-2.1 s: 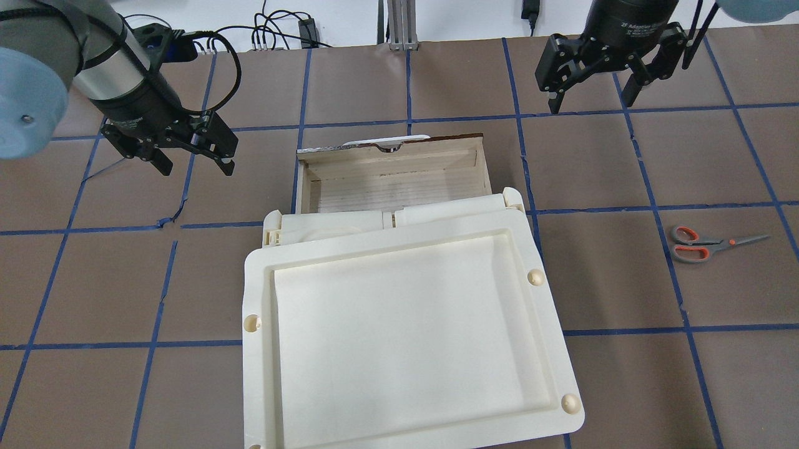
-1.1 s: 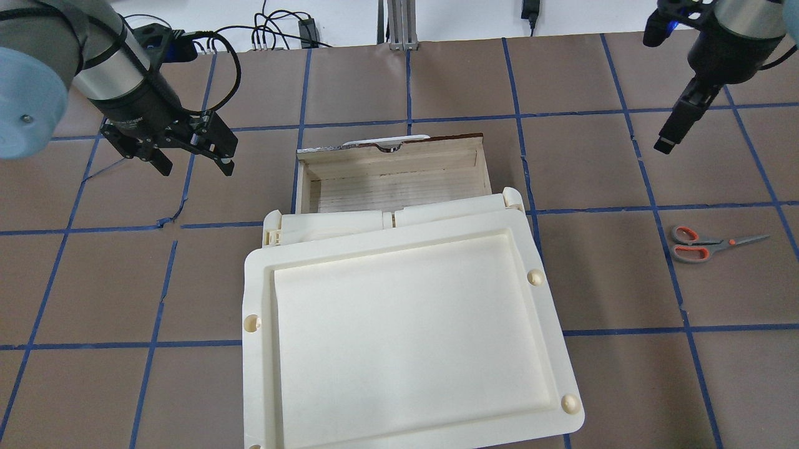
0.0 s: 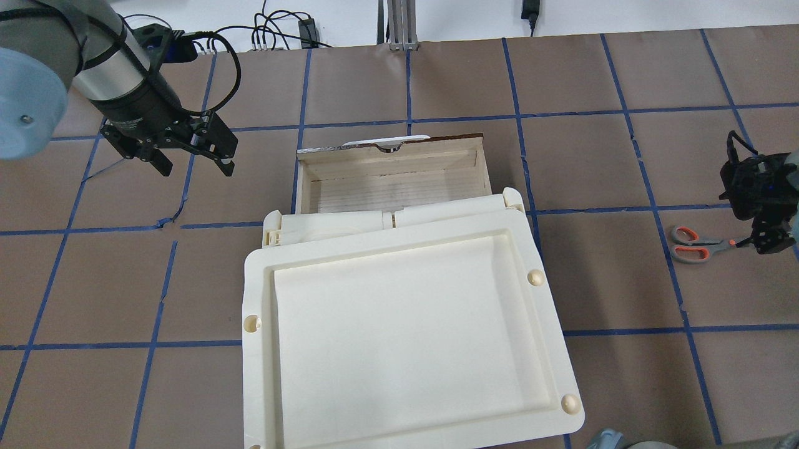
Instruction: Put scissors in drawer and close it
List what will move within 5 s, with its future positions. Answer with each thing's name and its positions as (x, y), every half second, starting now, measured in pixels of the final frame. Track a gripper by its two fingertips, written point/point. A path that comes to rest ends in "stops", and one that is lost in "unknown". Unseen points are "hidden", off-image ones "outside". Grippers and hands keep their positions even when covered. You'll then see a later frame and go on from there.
orange and grey scissors: (714, 244) (714, 244) (714, 244) (714, 244) (715, 243) (715, 229) (695, 181) (610, 138) (523, 99) (437, 124) (395, 155)
robot's right gripper: (743, 240)/(728, 196) (727, 257)/(709, 216) (727, 256)/(709, 217) (723, 258)/(707, 222) (721, 253)/(712, 233) (725, 243)/(720, 228) (714, 188)/(710, 172) (644, 127)/(642, 111) (526, 111)/(526, 94) (436, 139)/(436, 122) (402, 168)/(402, 152)

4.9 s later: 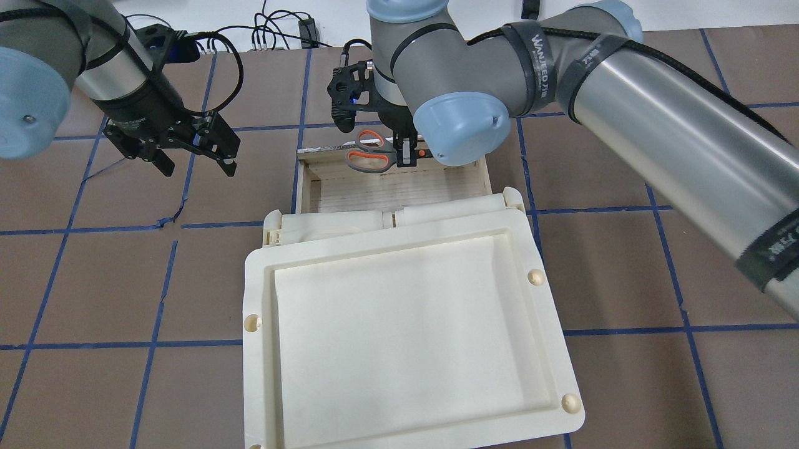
orange and grey scissors: (397, 152) (389, 164) (387, 177) (387, 184) (386, 188) (386, 192) stops
robot's right gripper: (405, 164)/(404, 148) (396, 177)/(396, 161) (392, 189)/(392, 174) (394, 198)/(395, 183) (393, 201)/(393, 186) (391, 204)/(391, 189) (391, 206)/(391, 191) (388, 211)/(389, 189) (393, 186)/(398, 143) (449, 135)/(472, 92) (507, 109)/(560, 84)

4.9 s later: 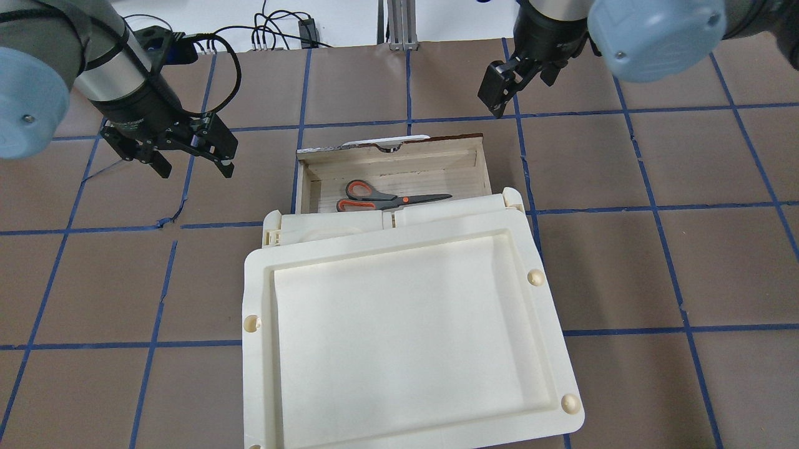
robot's left gripper: (171, 172)/(228, 172) (171, 173)/(229, 172) (161, 165)/(219, 163) (146, 111)/(202, 107) (197, 100)/(244, 93) (239, 106)/(282, 100) (254, 118)/(296, 113) (264, 129)/(305, 122) (276, 147)/(316, 137) (280, 162)/(321, 151) (280, 176)/(323, 162)
robot's right gripper: (496, 112)/(544, 83) (528, 93)/(592, 81) (557, 97)/(624, 89) (564, 103)/(633, 98) (563, 92)/(633, 90) (563, 99)/(632, 97) (569, 110)/(640, 107) (573, 110)/(644, 103) (569, 91)/(638, 85) (567, 91)/(636, 84) (567, 98)/(635, 92)

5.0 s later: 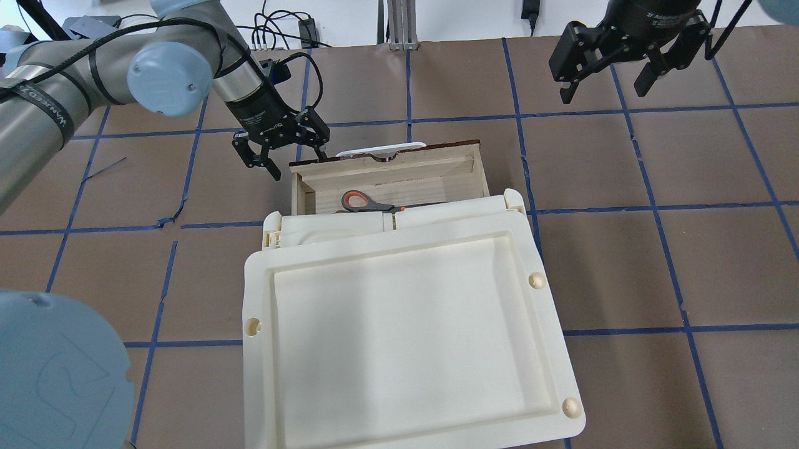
wooden drawer with white handle: (390, 187) (391, 202) (392, 215) (393, 224) (393, 234) hidden hidden hidden hidden hidden hidden
robot's left gripper: (280, 176)/(323, 162) (287, 192)/(332, 177) (284, 202)/(330, 186) (282, 211)/(329, 195) (279, 221)/(327, 204) (278, 238)/(327, 222) (277, 249)/(327, 233) (275, 235)/(325, 219) (222, 154)/(276, 150) (160, 131)/(221, 127) (160, 136)/(221, 130)

